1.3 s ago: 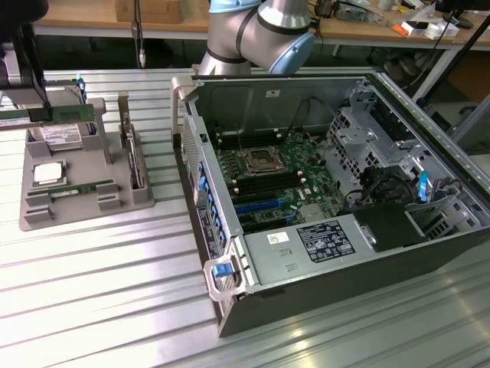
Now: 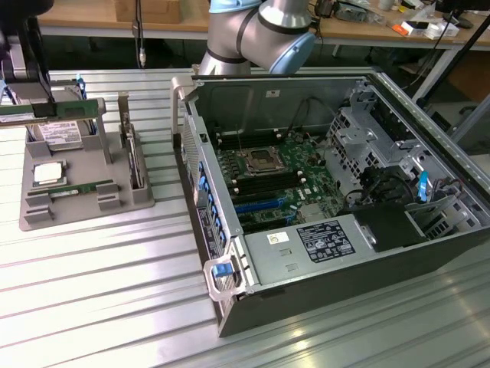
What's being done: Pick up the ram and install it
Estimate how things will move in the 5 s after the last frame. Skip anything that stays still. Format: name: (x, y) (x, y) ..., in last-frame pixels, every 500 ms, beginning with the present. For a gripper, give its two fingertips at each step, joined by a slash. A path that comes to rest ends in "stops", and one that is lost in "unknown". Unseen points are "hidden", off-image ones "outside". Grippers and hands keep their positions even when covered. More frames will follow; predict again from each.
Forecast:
green RAM stick: (38, 113) (48, 113) (57, 112) (67, 112) (77, 111) (89, 110) (101, 110) (113, 109) (125, 109) (138, 108) (148, 108)
gripper: (47, 112)/(48, 114) (58, 111)/(58, 113) (68, 110)/(68, 113) (75, 110)/(76, 112) (87, 109)/(87, 111) (98, 109)/(98, 111) (106, 108)/(106, 110) (120, 108)/(121, 110) (133, 107)/(134, 109) (146, 106)/(146, 108) (156, 106)/(157, 108)

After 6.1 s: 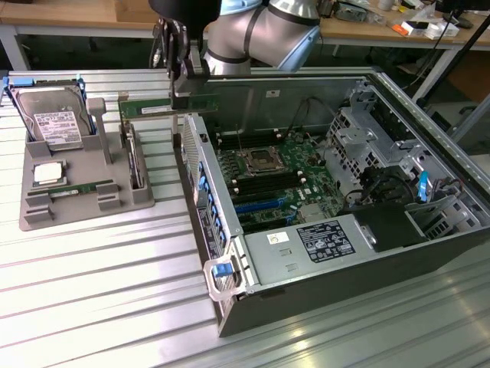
green RAM stick: (171, 107) (184, 105) (195, 105) (202, 105) (215, 104) (226, 103) (235, 103) (244, 102) (254, 102) (266, 101) (275, 100)
gripper: (178, 105)/(179, 106) (190, 104)/(190, 106) (200, 103)/(201, 105) (209, 103)/(210, 105) (221, 102)/(222, 104) (231, 102)/(232, 103) (239, 101)/(240, 103) (250, 101)/(251, 102) (261, 100)/(262, 102) (272, 100)/(273, 101) (282, 99)/(283, 101)

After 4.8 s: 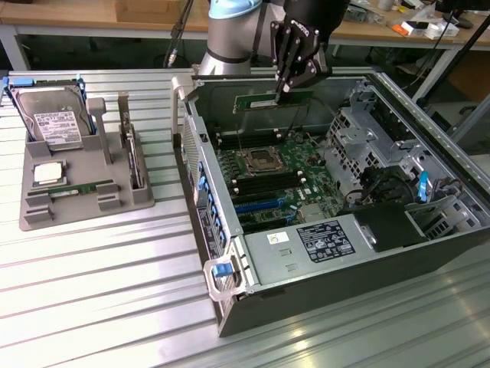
green RAM stick: (273, 100) (283, 100) (293, 100) (299, 100) (305, 100) (309, 100) (308, 100) (308, 102) (307, 103) (307, 105) (306, 107)
gripper: (279, 99)/(280, 101) (288, 99)/(289, 100) (299, 98)/(301, 100) (304, 98)/(305, 100) (313, 98)/(314, 100) (314, 98)/(315, 100) (314, 98)/(315, 100) (313, 100)/(314, 101) (312, 102)/(313, 104) stops

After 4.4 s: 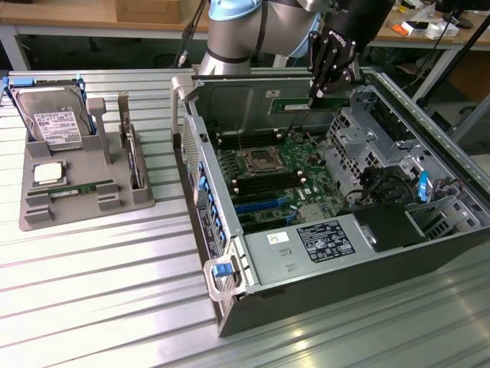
green RAM stick: (307, 105) (306, 107) (306, 109) (305, 111) (304, 113) (303, 114) (303, 116) (302, 117) (302, 119) stops
gripper: (311, 104)/(312, 105) (311, 105)/(312, 107) (310, 107)/(311, 109) (309, 110)/(310, 111) (309, 111)/(310, 113) (308, 113)/(309, 114) (307, 114)/(308, 116) (307, 115)/(308, 117) (306, 117)/(307, 119) stops

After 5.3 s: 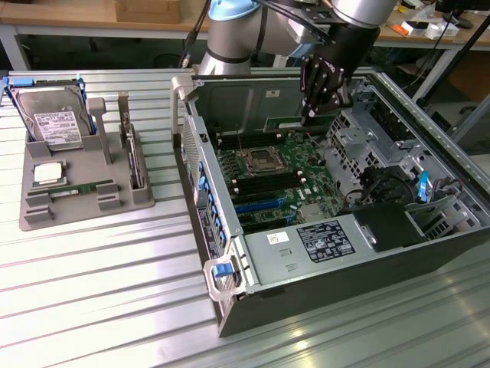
green RAM stick: (300, 123) (299, 125) (298, 126) (298, 128) (297, 130) (296, 132) (296, 133) (295, 134) (295, 135) stops
gripper: (304, 121)/(305, 123) (304, 123)/(305, 124) (303, 125)/(304, 126) (302, 127)/(303, 128) (302, 128)/(303, 130) (301, 130)/(302, 131) (300, 131)/(301, 133) (300, 132)/(301, 134) (299, 133)/(300, 135) stops

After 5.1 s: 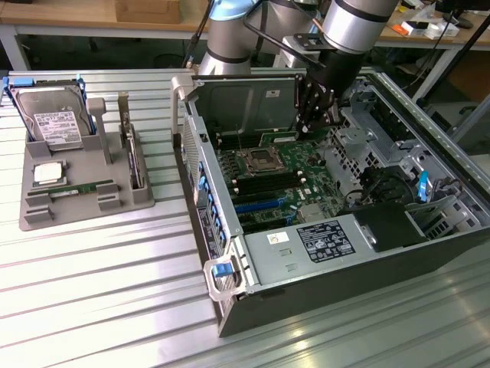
green RAM stick: (293, 138) (293, 139) (292, 141) (292, 142) (291, 143) (291, 144) (287, 154) (283, 163) (281, 168) (277, 173) (275, 177)
gripper: (298, 136)/(299, 138) (298, 137)/(299, 138) (297, 138)/(298, 140) (297, 140)/(297, 142) (296, 141)/(297, 142) (296, 142)/(296, 144) (294, 151)/(295, 152) (288, 161)/(289, 163) (286, 166)/(287, 167) (282, 170)/(283, 171) (279, 175)/(280, 176)

